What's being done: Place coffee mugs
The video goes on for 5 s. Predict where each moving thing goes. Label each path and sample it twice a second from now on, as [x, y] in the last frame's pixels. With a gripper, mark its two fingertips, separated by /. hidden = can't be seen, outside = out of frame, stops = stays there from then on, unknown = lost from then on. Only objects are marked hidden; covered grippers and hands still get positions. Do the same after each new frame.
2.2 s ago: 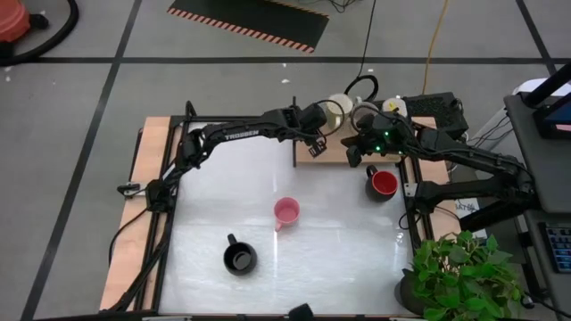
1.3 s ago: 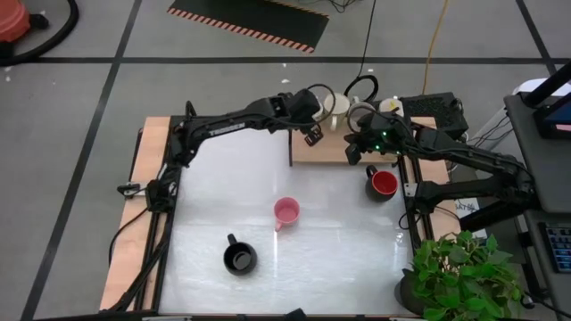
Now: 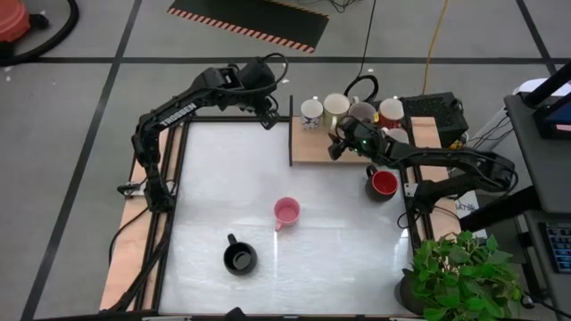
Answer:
black mug with red interior: [381, 185] [381, 185] [381, 185] [381, 185] [381, 185] [381, 185] [381, 185] [381, 184] [383, 182] [381, 179] [368, 164]
robot's left gripper: [267, 103]/[269, 106] [271, 108]/[273, 111] [274, 114]/[276, 117] [274, 115]/[277, 118] [280, 111]/[282, 114] [290, 108]/[293, 111] [287, 140]/[289, 143] [291, 153]/[293, 156] [291, 170]/[292, 174] [296, 177]/[298, 180] [295, 171]/[298, 173]
robot's right gripper: [329, 132]/[338, 125] [325, 130]/[335, 123] [320, 130]/[328, 124] [320, 130]/[328, 123] [339, 141]/[346, 134] [352, 170]/[357, 159] [383, 188]/[389, 178] [378, 200]/[384, 189] [374, 208]/[380, 199] [374, 204]/[375, 203] [344, 177]/[344, 177]

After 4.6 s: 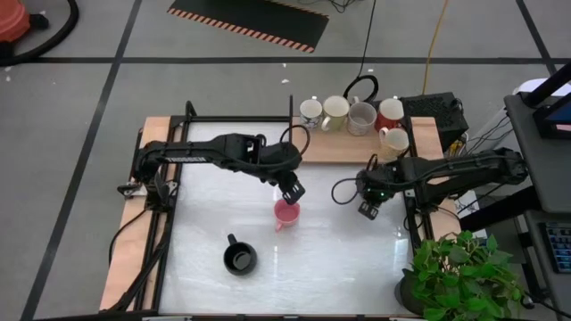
black mug with red interior: [380, 178] [368, 164] hidden [361, 146] [368, 147] [367, 154] [365, 152] [363, 147] stops
robot's left gripper: [296, 179]/[298, 182] [295, 168]/[298, 170] [293, 157]/[296, 159] [287, 160]/[289, 163] [286, 160]/[288, 163] [286, 162]/[289, 165] [286, 162]/[288, 165] [286, 162]/[288, 165] [283, 164]/[285, 167] [283, 195]/[285, 198] [284, 210]/[290, 217]
robot's right gripper: [367, 200]/[368, 199] [343, 172]/[343, 172] [336, 160]/[336, 160] [348, 149]/[349, 149] [355, 155]/[355, 155] [352, 159]/[353, 158] [352, 154]/[353, 153] [348, 150]/[352, 148] [352, 140]/[361, 138] [345, 130]/[353, 126] [344, 134]/[352, 129]

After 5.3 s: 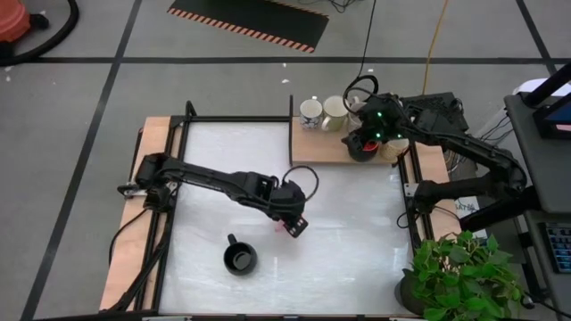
pink mug: [286, 213] hidden [287, 212] [300, 181] [312, 149] [321, 132] [325, 137] [329, 142] [335, 150] [343, 194] [341, 213]
robot's left gripper: [289, 213]/[298, 221] [283, 215]/[290, 226] [288, 216]/[288, 226] [307, 205]/[307, 206] [320, 157]/[320, 158] [330, 129]/[330, 130] [337, 144]/[337, 145] [336, 147]/[336, 149] [338, 146]/[339, 150] [337, 144]/[339, 151] [335, 157]/[337, 165]
robot's right gripper: [342, 139]/[349, 134] [332, 142]/[338, 136] [327, 147]/[331, 141] [332, 141]/[335, 134] [364, 128]/[368, 121] [366, 129]/[371, 123] [370, 112]/[376, 106] [370, 112]/[376, 106] [370, 112]/[376, 107] [369, 114]/[375, 109] [357, 154]/[362, 146]

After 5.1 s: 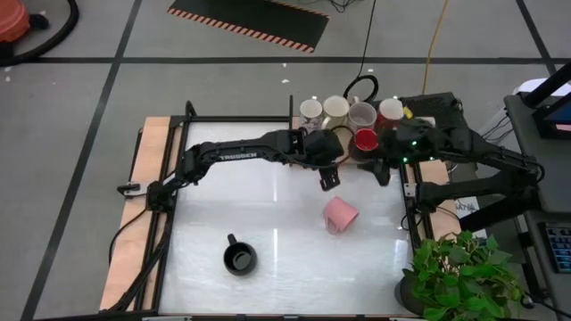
pink mug: [340, 216] [340, 216] [340, 216] [338, 215] [335, 213] [331, 212] [325, 204] [317, 187] [309, 170] [318, 159] [329, 152]
robot's left gripper: [335, 160]/[338, 167] [294, 143]/[298, 151] [281, 141]/[285, 149] [278, 147]/[281, 155] [278, 148]/[282, 156] [278, 151]/[282, 159] [279, 154]/[283, 162] [277, 148]/[282, 155] [264, 128]/[271, 135] [261, 126]/[267, 134] [264, 138]/[268, 147]
robot's right gripper: [357, 164]/[361, 156] [364, 209]/[364, 199] [352, 223]/[350, 212] [351, 219]/[349, 207] [346, 221]/[344, 213] [340, 213]/[340, 212] [337, 191]/[337, 191] [343, 169]/[343, 169] [323, 156]/[323, 156] [334, 155]/[334, 155] [341, 135]/[341, 135]

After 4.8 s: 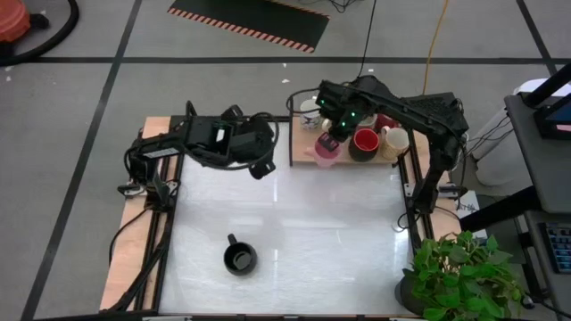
pink mug: [325, 152] [336, 153] [342, 152] [340, 147] [339, 142] [339, 141] [339, 141] [339, 141] hidden hidden hidden
robot's left gripper: [261, 130]/[267, 139] [267, 139]/[271, 148] [265, 130]/[271, 139] [267, 130]/[273, 138] [273, 147]/[279, 154] [274, 146]/[279, 155] [269, 117]/[274, 126] [264, 105]/[270, 113] [263, 102]/[269, 110] [264, 101]/[271, 109] [270, 126]/[275, 134]
robot's right gripper: [336, 141]/[336, 141] [342, 132]/[342, 132] [345, 138]/[345, 138] [339, 130]/[339, 130] [342, 124]/[341, 118] [322, 137]/[326, 129] [309, 139]/[312, 133] [309, 139]/[309, 139] [314, 144]/[314, 144] [332, 159]/[332, 159] [341, 163]/[341, 163]

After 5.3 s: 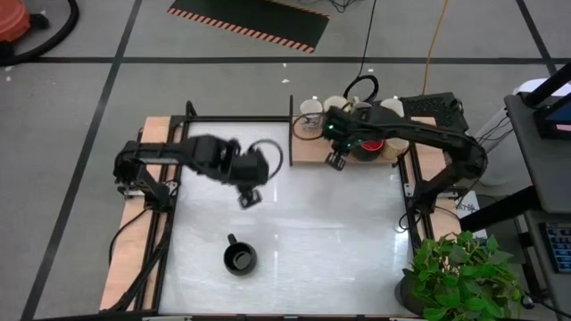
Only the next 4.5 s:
all-black mug: [240, 257] [240, 257] [240, 257] [240, 257] [258, 225] [271, 141] [286, 151] [301, 160] [309, 157] [312, 145]
robot's left gripper: [252, 169]/[255, 177] [226, 229]/[238, 240] [223, 245]/[239, 252] [218, 254]/[230, 259] [242, 220]/[243, 220] [259, 136]/[260, 137] [280, 120]/[281, 121] [293, 136]/[293, 137] [320, 144]/[321, 145] [312, 132]/[312, 133]
robot's right gripper: [335, 148]/[335, 148] [340, 150]/[340, 150] [340, 160]/[340, 160] [340, 159]/[340, 159] [342, 161]/[342, 160] [343, 155]/[343, 155] [332, 143]/[332, 143] [329, 156]/[329, 156] [338, 154]/[338, 154] [364, 136]/[364, 136]

